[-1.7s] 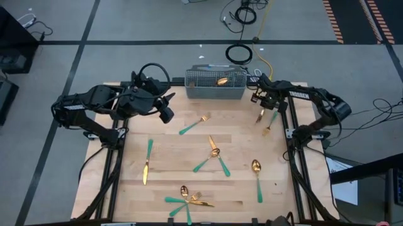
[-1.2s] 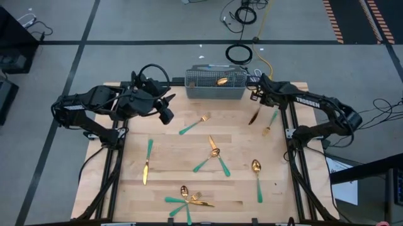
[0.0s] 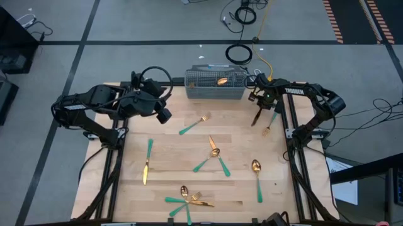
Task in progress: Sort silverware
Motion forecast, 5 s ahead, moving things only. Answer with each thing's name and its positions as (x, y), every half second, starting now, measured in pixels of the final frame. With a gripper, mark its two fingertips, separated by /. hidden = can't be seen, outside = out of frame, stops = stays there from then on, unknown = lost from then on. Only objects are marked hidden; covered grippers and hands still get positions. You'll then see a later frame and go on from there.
green-handled gold knife: (260, 111) (261, 114) (260, 111) (257, 74) (245, 60) (236, 64) (234, 72) (235, 77) stops
green-handled gold fork: (270, 124) (270, 124) (270, 124) (270, 124) (270, 124) (270, 124) (270, 124) (270, 124) (270, 124) hidden (238, 119)
robot's right gripper: (260, 110)/(261, 110) (261, 112)/(261, 112) (259, 107)/(259, 107) (255, 75)/(255, 75) (244, 59)/(244, 59) (231, 67)/(231, 67) (229, 67)/(235, 65) (244, 83)/(250, 80) (266, 112)/(272, 114) (263, 125)/(268, 128) (266, 128)/(268, 130)

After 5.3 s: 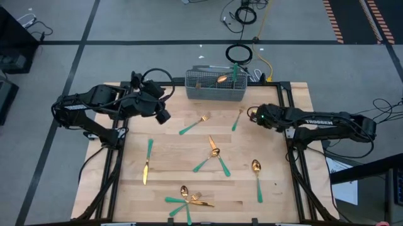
green-handled gold fork: (238, 119) (238, 119) (238, 119) (237, 122) (217, 83) (201, 62) (193, 68) (193, 75) hidden hidden (194, 82)
robot's left gripper: (166, 88)/(171, 94) (186, 100)/(189, 106) (184, 101)/(187, 106) (183, 100)/(186, 106) (181, 99)/(184, 105) (174, 98)/(177, 104) (169, 98)/(173, 104) (169, 98)/(173, 103) (168, 98)/(172, 104) (169, 102)/(172, 107) (193, 117)/(195, 121)
robot's right gripper: (256, 121)/(258, 122) (245, 102)/(251, 103) (237, 105)/(244, 106) (237, 110)/(237, 110) (220, 75)/(220, 75) (196, 45)/(196, 45) (189, 55)/(189, 55) (187, 61)/(187, 61) (184, 65)/(187, 61) (217, 88)/(220, 82) (246, 121)/(248, 114)

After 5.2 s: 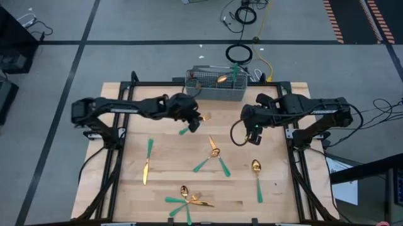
green-handled gold fork: (195, 124) (197, 123) (199, 121) (200, 122) (200, 130) (199, 138) (199, 138) (201, 133) (202, 133) (203, 138) (203, 138)
robot's left gripper: (200, 115)/(203, 119) (203, 112)/(206, 115) (207, 112)/(210, 116) (209, 115)/(211, 118) (210, 122)/(210, 122) (210, 117)/(210, 118) (210, 119)/(211, 124) (212, 126)/(213, 130) (216, 131)/(216, 132) (219, 125)/(220, 125) (217, 123)/(218, 127)
robot's right gripper: (246, 124)/(248, 118) (247, 134)/(249, 128) (248, 136)/(249, 129) (251, 139)/(252, 132) (251, 139)/(252, 132) (249, 140)/(251, 133) (253, 142)/(254, 135) stops

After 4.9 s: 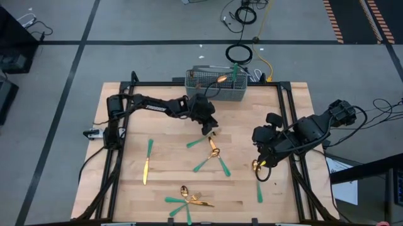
green-handled gold fork: (203, 138) (203, 138) (204, 141) (209, 142) (208, 119) (194, 79) (187, 65) (188, 68) (192, 77) (194, 82) (193, 82)
robot's left gripper: (217, 123)/(218, 126) (218, 126)/(219, 132) (221, 133)/(221, 139) (222, 135)/(222, 136) (226, 87)/(226, 87) (191, 49)/(191, 49) (179, 39)/(179, 39) (184, 45)/(184, 46) (191, 54)/(191, 54) (192, 59)/(193, 60) (190, 57)/(191, 58)
robot's right gripper: (254, 144)/(256, 137) (255, 143)/(256, 136) (256, 146)/(257, 138) (255, 144)/(257, 137) (252, 137)/(255, 130) (251, 136)/(254, 129) (252, 135)/(255, 128) (251, 131)/(254, 125) (250, 132)/(253, 126) (250, 133)/(254, 125) (247, 136)/(253, 124)

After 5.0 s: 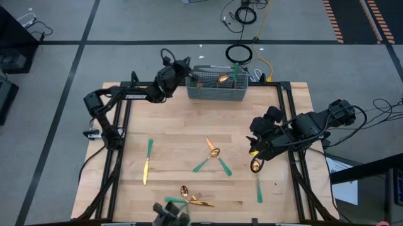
green-handled gold spoon: (258, 180) (258, 180) (258, 180) (256, 176) (247, 152) (237, 129) (227, 94) (215, 66) (208, 72) (209, 78) (213, 82)
robot's left gripper: (190, 57)/(191, 58) (163, 47)/(164, 48) (153, 65)/(154, 66) (155, 67)/(156, 68) (155, 67)/(156, 68) (157, 71)/(158, 72) (159, 73)/(160, 74) (159, 77)/(160, 78) (159, 78)/(160, 79) (159, 79)/(160, 81) (162, 86)/(163, 87)
robot's right gripper: (247, 136)/(253, 124) (244, 145)/(253, 137) (251, 177)/(261, 175) (253, 176)/(263, 174) (255, 175)/(256, 174) (234, 146)/(234, 146) (218, 88)/(218, 88) (213, 54)/(213, 54) (203, 68)/(203, 68) (201, 75)/(206, 71) (214, 93)/(219, 85)

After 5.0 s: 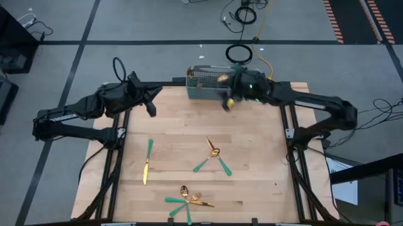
green-handled gold spoon: (207, 160) (207, 160) (207, 160) (209, 146) (212, 129) (214, 111) (218, 89) (218, 77) (216, 81) hidden (215, 83)
robot's left gripper: (162, 86)/(163, 87) (162, 88)/(163, 89) (162, 92)/(163, 94) (162, 92)/(163, 94) (162, 93)/(163, 94) (162, 93)/(163, 94) (162, 93)/(163, 94) (161, 94)/(162, 95) (161, 94)/(162, 96) (161, 95)/(162, 96) (149, 122)/(150, 123)
robot's right gripper: (214, 93)/(219, 85) (211, 152)/(209, 142) (212, 161)/(209, 153) (212, 160)/(208, 152) (212, 148)/(211, 148) (215, 116)/(215, 116) (229, 71)/(229, 71) (223, 73)/(223, 73) (223, 76)/(221, 75) (224, 69)/(220, 64) (238, 73)/(241, 65)

